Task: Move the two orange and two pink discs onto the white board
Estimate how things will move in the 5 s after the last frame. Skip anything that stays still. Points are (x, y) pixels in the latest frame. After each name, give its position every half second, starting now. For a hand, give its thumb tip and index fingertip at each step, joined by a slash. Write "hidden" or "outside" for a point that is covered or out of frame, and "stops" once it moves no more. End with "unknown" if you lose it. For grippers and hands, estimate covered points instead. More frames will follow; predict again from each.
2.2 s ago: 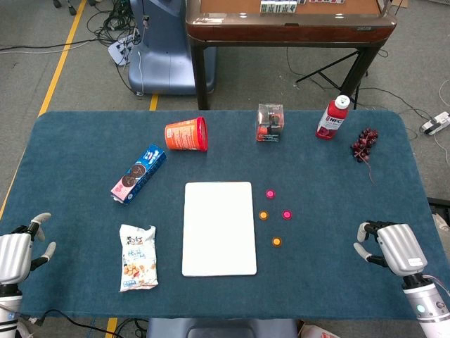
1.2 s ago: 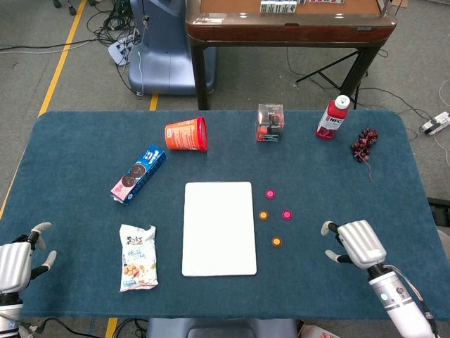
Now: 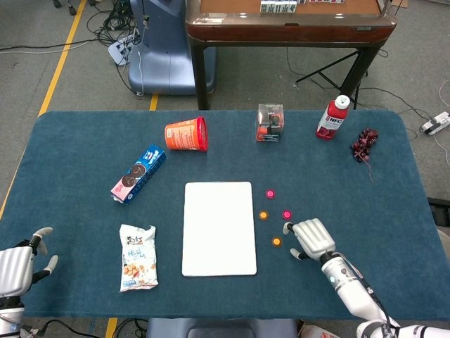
orange disc: (276, 242) (276, 242) (276, 242) (276, 242) (276, 242) (276, 242) (268, 239) (250, 243) (244, 246) (242, 249) (242, 249)
right robot hand: (292, 250)/(285, 232) (283, 248)/(277, 232) (280, 248)/(275, 233) (278, 248)/(274, 233) (279, 248)/(275, 235) (279, 248)/(275, 236) (271, 244)/(267, 233) (254, 248)/(248, 236) (253, 247)/(246, 230) (257, 244)/(247, 220) (263, 233)/(256, 211)

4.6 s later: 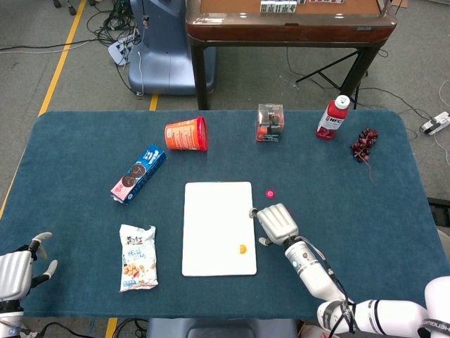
orange disc: hidden hidden (263, 215) (263, 215) (263, 215) (263, 215) (261, 215) (248, 221) (229, 237) (226, 247) (227, 250)
right robot hand: (260, 239)/(251, 216) (264, 231)/(257, 210) (267, 224)/(262, 205) (267, 222)/(264, 207) (267, 222)/(263, 208) (266, 222)/(263, 209) (264, 221)/(261, 209) (251, 227)/(247, 215) (233, 243)/(227, 230) (230, 252)/(220, 236) (236, 250)/(224, 230)

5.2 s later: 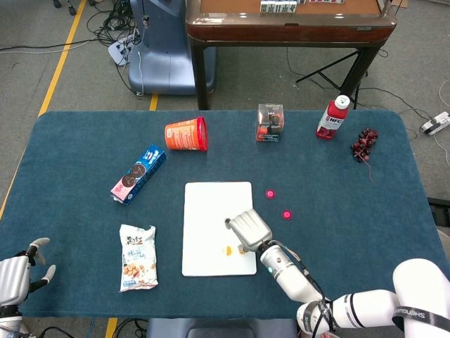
pink disc: (287, 215) (287, 215) (287, 215) (287, 215) (287, 215) (287, 215) (287, 216) (280, 215) (255, 208) (235, 207) (228, 208)
right robot hand: (240, 247)/(228, 227) (273, 232)/(267, 212) (290, 226)/(285, 207) (289, 223)/(285, 206) (287, 222)/(283, 207) (287, 222)/(285, 209) (288, 222)/(285, 210) (281, 221)/(279, 209) (257, 215)/(254, 202) (240, 215)/(234, 197) (246, 211)/(239, 189)

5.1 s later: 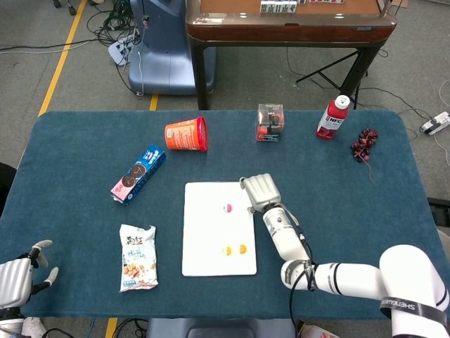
pink disc: hidden (270, 194) (270, 194) (270, 194) (270, 195) (267, 195) (251, 194) (228, 201) (219, 205) (214, 208) (210, 211)
right robot hand: (250, 209)/(243, 187) (272, 202)/(270, 184) (273, 203)/(271, 186) (271, 201)/(269, 188) (271, 202)/(270, 189) (268, 201)/(267, 189) (253, 200)/(250, 189) (231, 206)/(226, 195) (222, 211)/(216, 199) (218, 213)/(211, 201) (214, 215)/(207, 203)

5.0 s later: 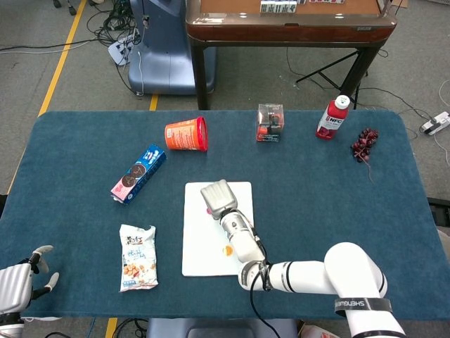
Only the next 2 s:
left robot hand: (57, 274)/(52, 247) (57, 273)/(52, 246) (59, 257)/(54, 230) (62, 238)/(58, 210) (59, 230)/(55, 201)
right robot hand: (214, 215)/(207, 203) (219, 212)/(206, 187) (266, 202)/(258, 178) (329, 210)/(328, 186) (373, 227)/(376, 203)

